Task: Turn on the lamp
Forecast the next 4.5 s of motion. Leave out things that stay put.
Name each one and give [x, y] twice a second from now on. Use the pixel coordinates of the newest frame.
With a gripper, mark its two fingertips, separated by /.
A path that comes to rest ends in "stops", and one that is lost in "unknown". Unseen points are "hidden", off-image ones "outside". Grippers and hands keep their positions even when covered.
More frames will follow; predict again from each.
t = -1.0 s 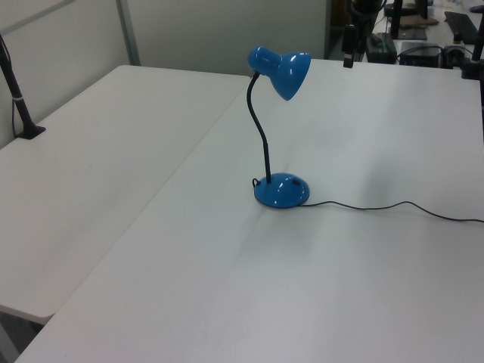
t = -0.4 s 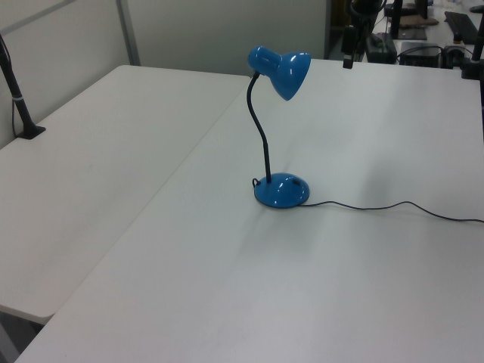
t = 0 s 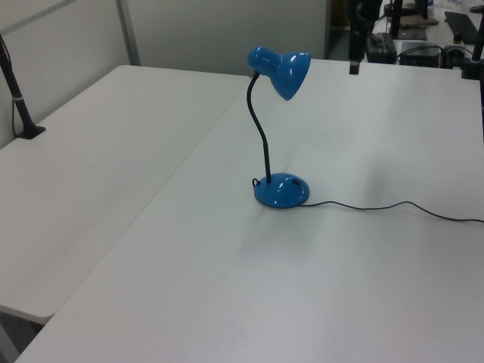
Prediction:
gripper: [360, 59]/[354, 73] [352, 97]/[355, 111] [321, 154]/[321, 155] [301, 173]/[301, 173] [297, 175]/[297, 176] [294, 179]/[294, 179] [312, 180]/[312, 180] [366, 131]/[365, 138] [363, 71]/[358, 87] [359, 54]/[347, 64]

